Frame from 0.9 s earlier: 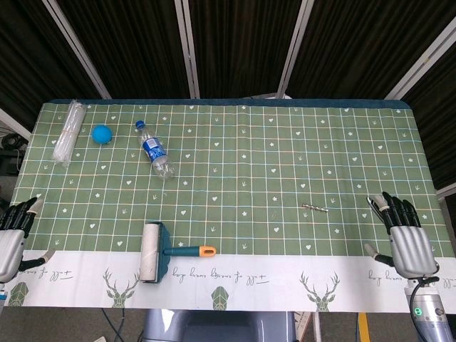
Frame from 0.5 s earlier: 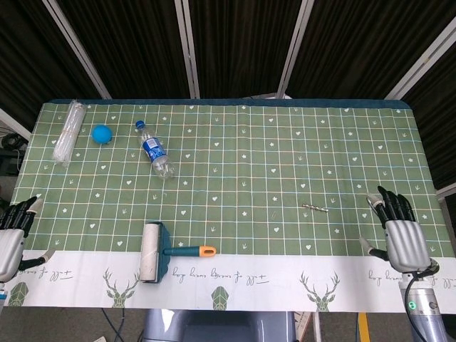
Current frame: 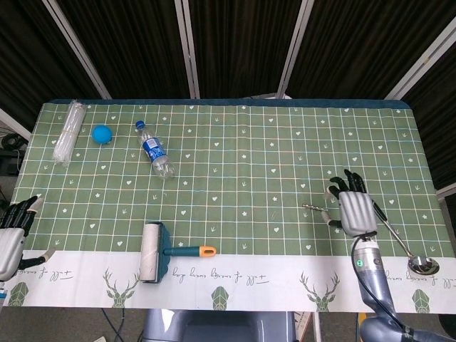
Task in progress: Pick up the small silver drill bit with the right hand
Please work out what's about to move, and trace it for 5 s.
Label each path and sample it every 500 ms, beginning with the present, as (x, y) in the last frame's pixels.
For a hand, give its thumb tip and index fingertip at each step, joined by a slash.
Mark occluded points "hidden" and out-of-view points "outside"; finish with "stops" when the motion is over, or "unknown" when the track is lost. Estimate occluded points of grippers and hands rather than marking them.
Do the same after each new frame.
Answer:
small silver drill bit: (315, 207) (315, 207) (315, 207) (315, 207) (315, 207) (314, 207) (313, 205) (310, 199) (303, 199) (293, 205) (288, 211)
right robot hand: (323, 212)/(326, 197) (311, 206)/(317, 197) (304, 204)/(307, 199) (305, 205)/(307, 202) (306, 206)/(307, 202) (305, 206)/(306, 203) (303, 205)/(304, 202) (299, 199)/(300, 195) (291, 199)/(292, 195) (281, 205)/(282, 201) (275, 212)/(276, 207)

